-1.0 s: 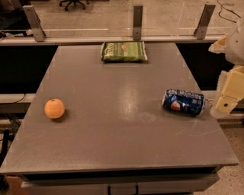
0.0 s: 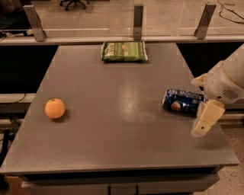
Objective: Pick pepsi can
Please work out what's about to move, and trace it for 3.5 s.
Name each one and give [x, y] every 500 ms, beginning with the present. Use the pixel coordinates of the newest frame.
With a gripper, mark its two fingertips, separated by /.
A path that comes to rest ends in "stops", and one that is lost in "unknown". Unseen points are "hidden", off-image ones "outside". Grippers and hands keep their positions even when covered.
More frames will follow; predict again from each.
blue Pepsi can: [184, 102] [179, 101] [179, 102] [179, 102] [179, 102] [175, 100] [165, 96] [151, 89]
robot gripper: [196, 134]/[192, 82] [187, 138]/[184, 90] [184, 133]/[182, 87] [179, 127]/[180, 87] [174, 122]/[177, 87] [167, 115]/[173, 87] [159, 106]/[163, 87] [146, 100]/[149, 79]

